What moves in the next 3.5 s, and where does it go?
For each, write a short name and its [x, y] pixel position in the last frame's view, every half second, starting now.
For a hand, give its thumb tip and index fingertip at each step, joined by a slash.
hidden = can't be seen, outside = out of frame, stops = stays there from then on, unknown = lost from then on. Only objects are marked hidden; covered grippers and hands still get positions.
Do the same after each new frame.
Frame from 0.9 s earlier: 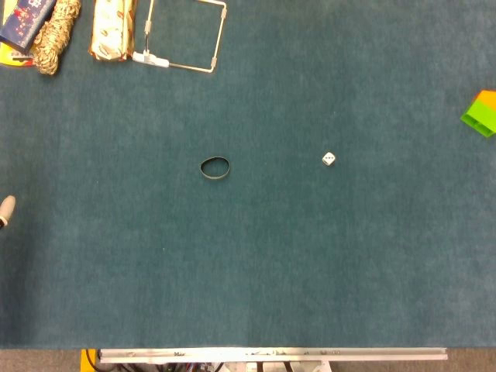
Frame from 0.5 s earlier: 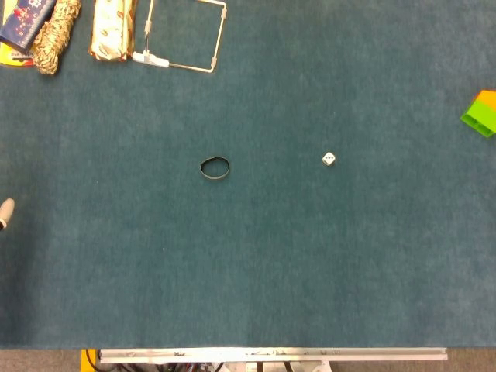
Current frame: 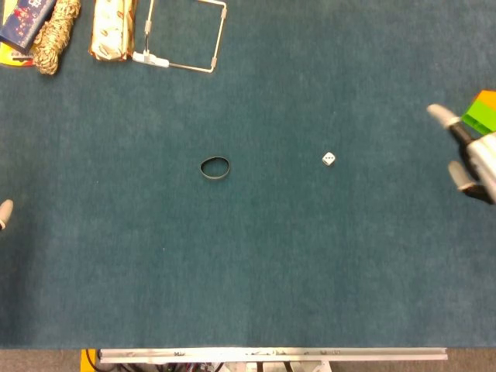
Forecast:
small white die: [329, 159] [329, 159] [329, 159] [329, 159] [329, 159] [322, 164] [319, 167] [319, 167]
right hand: [453, 165]/[431, 109] [406, 166]/[372, 129] [378, 184]/[346, 157] [369, 177]/[343, 153] [363, 176]/[337, 150] [354, 182]/[326, 157] [369, 176]/[341, 140] [399, 161]/[371, 110]

